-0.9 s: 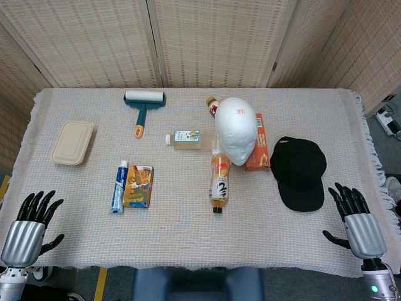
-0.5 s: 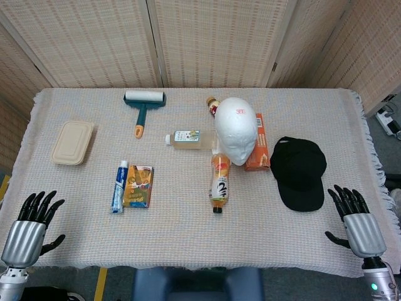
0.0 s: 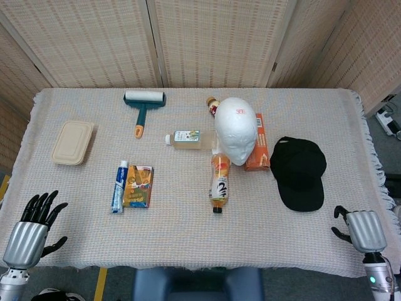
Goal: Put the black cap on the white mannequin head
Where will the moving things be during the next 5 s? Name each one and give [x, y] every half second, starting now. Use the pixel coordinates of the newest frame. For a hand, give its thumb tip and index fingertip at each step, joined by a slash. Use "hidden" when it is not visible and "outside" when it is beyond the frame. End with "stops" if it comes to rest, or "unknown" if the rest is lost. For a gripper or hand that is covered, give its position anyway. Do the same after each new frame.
black baseball cap: [299, 172] [299, 172] [299, 171] [298, 169] [299, 163] [301, 152] [311, 129] [312, 89] [255, 90] [240, 115] [238, 126]
left robot hand: [66, 238]/[66, 204] [67, 239]/[68, 206] [65, 237]/[66, 205] [63, 236]/[63, 204] [62, 235]/[61, 203] [60, 234]/[59, 202] [59, 233]/[58, 202] [59, 234]/[58, 202] [57, 235]/[55, 202] [60, 237]/[60, 205] [60, 237]/[60, 205]
right robot hand: [333, 228]/[336, 216] [318, 222]/[322, 212] [313, 214]/[317, 204] [309, 208]/[314, 199] [309, 199]/[312, 192] [316, 184]/[317, 179] [333, 153]/[334, 150] [329, 113]/[332, 109] [275, 116]/[277, 111] [259, 141]/[261, 133] [260, 155]/[260, 130]

